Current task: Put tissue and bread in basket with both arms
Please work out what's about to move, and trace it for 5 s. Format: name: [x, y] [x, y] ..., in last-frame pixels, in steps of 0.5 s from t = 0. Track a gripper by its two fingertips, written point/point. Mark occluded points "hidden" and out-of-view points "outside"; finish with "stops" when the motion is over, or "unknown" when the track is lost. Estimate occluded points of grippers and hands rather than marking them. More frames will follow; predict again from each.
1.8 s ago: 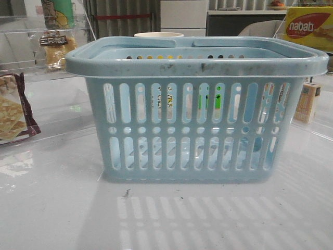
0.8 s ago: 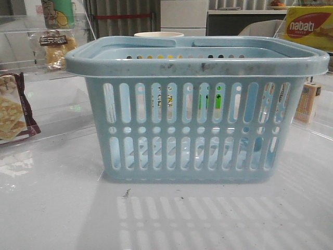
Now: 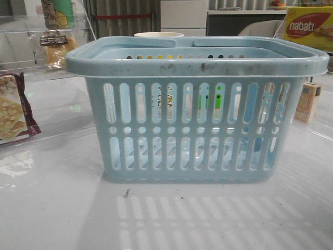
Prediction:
black tissue pack: hidden hidden hidden hidden hidden hidden hidden [208, 37] [235, 138] [247, 152] [249, 154]
right gripper: outside outside outside outside outside outside outside [205, 36]/[227, 35] [194, 34]/[232, 32] outside outside

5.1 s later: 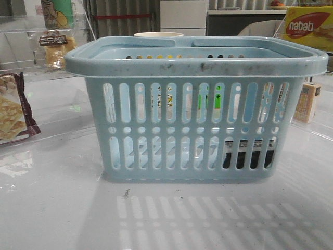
bread in clear wrapper: [57, 50] [57, 50] [57, 50] [57, 50] [52, 45] hidden [135, 10] [152, 76] [162, 118] stops
left gripper: outside outside [38, 40]/[1, 31] [59, 51]/[24, 47] [52, 44]/[36, 42] outside outside outside [180, 45]/[155, 40] outside outside

